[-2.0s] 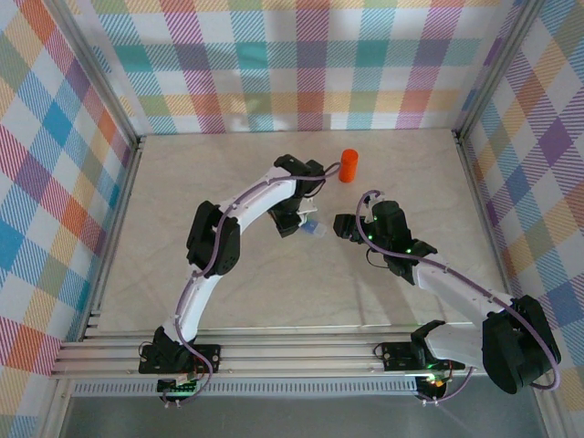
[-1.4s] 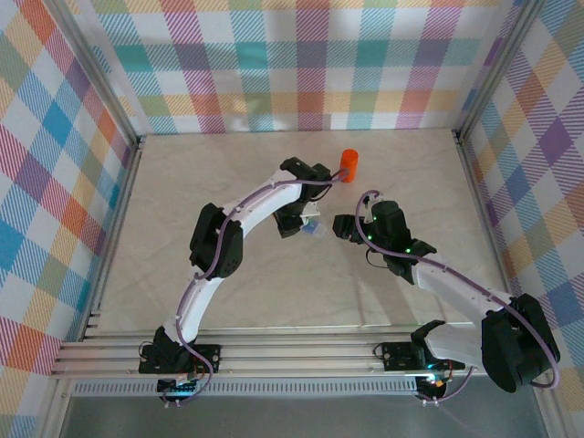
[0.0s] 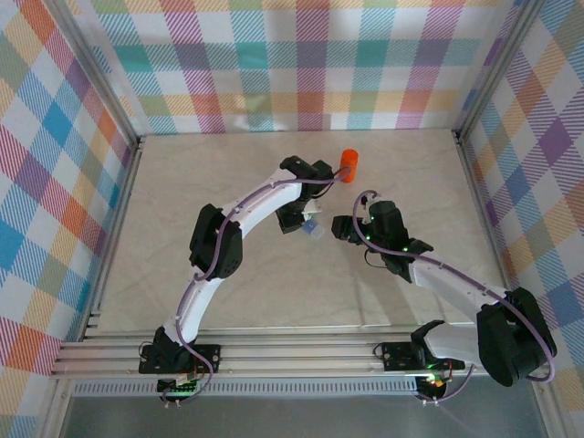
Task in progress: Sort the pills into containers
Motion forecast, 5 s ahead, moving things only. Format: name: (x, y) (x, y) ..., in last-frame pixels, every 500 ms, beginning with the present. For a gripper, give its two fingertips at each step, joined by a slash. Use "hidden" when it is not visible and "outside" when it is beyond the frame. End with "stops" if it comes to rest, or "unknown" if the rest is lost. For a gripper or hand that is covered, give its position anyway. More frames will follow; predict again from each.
white pill bottle with green cap: hidden hidden hidden hidden hidden hidden (295, 193) (303, 193) (319, 180) (303, 170) (297, 172)
robot's left gripper: (278, 215)/(283, 227) (274, 219)/(278, 232) (277, 213)/(281, 226) (278, 219)/(284, 231) (273, 223)/(281, 233) (282, 212)/(290, 223) (290, 199)/(298, 212) (293, 204)/(300, 217) (246, 192)/(276, 213) (196, 196)/(227, 187) (207, 202)/(236, 192)
robot's right gripper: (335, 221)/(355, 223) (335, 221)/(355, 223) (335, 221)/(354, 223) (334, 222)/(354, 224) (327, 224)/(346, 224) (310, 207)/(324, 205) (290, 200)/(304, 196) (289, 204)/(298, 201) (310, 181)/(322, 179) (299, 171)/(309, 170) (290, 175)/(305, 174)

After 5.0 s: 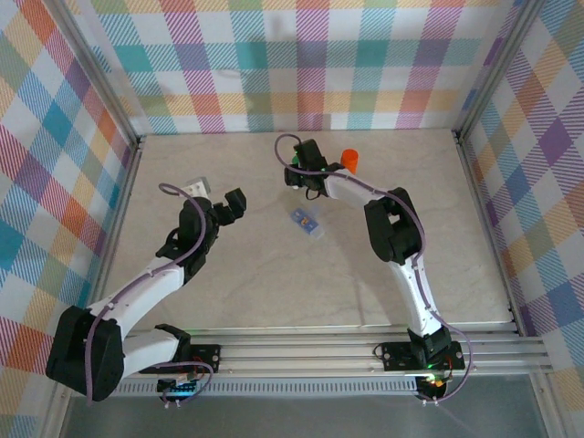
robot's left gripper: (207, 202)/(236, 191) (218, 183)/(246, 172) (252, 168)/(273, 160) (270, 170)/(287, 163) (275, 179)/(289, 172) (269, 175)/(284, 167) (279, 170)/(291, 162) (283, 173)/(292, 165) (285, 178)/(293, 170) stops
robot's right gripper: (290, 175)/(305, 174) (286, 173)/(307, 172) (297, 150)/(313, 150) (294, 158)/(307, 158) (295, 160)/(304, 161) (295, 161)/(302, 162) (295, 162)/(302, 164) (297, 164)/(302, 167) (297, 166)/(302, 169) (296, 168)/(303, 172) (301, 169)/(308, 171)

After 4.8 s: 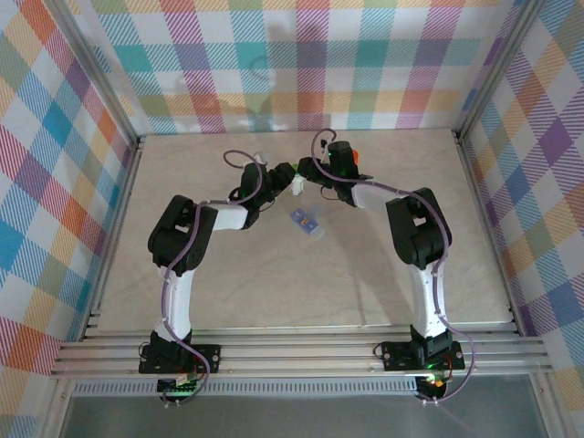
robot's left gripper: (286, 178)/(293, 171) (290, 177)/(297, 170) (292, 172)/(296, 168) (291, 169)/(297, 163) (280, 172)/(290, 165) (273, 217)/(284, 212) (285, 222)/(294, 218) stops
robot's right gripper: (299, 168)/(305, 170) (302, 171)/(308, 173) (303, 172)/(306, 174) (306, 169)/(312, 173) (312, 167)/(320, 170) (317, 197)/(327, 199) (312, 205)/(320, 207) (306, 207)/(312, 208) (302, 205)/(308, 207) (317, 200)/(323, 202) (318, 201)/(326, 204)

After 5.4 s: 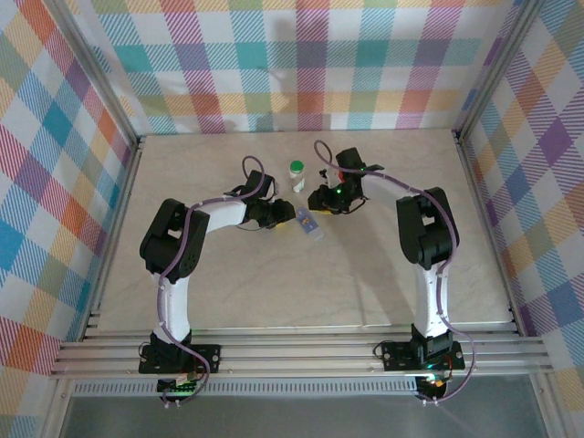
translucent blue pill organizer: (308, 224) (306, 225) (303, 226) (302, 226) (301, 226) (300, 226) (302, 230) (303, 233) (302, 233) (303, 235) (305, 237)
robot's left gripper: (286, 221)/(294, 217) (286, 221)/(294, 217) (286, 220)/(294, 217) (286, 220)/(294, 216) (287, 220)/(295, 216) (281, 215)/(289, 211) (262, 208)/(270, 204) (260, 209)/(268, 205) (259, 209)/(267, 205) (255, 212)/(263, 208) (207, 204)/(236, 196)
robot's right gripper: (308, 209)/(316, 211) (308, 213)/(316, 214) (304, 218)/(313, 218) (302, 219)/(312, 219) (300, 220)/(309, 221) (302, 222)/(308, 222) (300, 223)/(307, 221) (298, 219)/(308, 217) (299, 228)/(305, 227) (301, 233)/(307, 228) (310, 221)/(321, 210)

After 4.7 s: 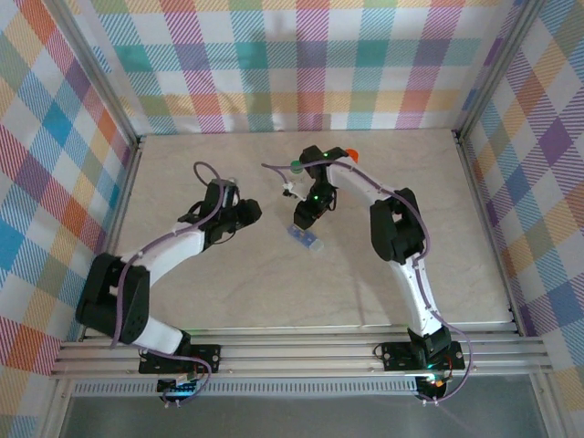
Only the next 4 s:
robot's left gripper: (248, 213)/(257, 209) (177, 217)/(210, 207) (167, 233)/(199, 224) (182, 221)/(213, 217) stops
robot's right gripper: (300, 228)/(307, 221) (325, 221)/(349, 203) (383, 216)/(415, 215) (394, 208)/(426, 211) (385, 209)/(415, 208) stops

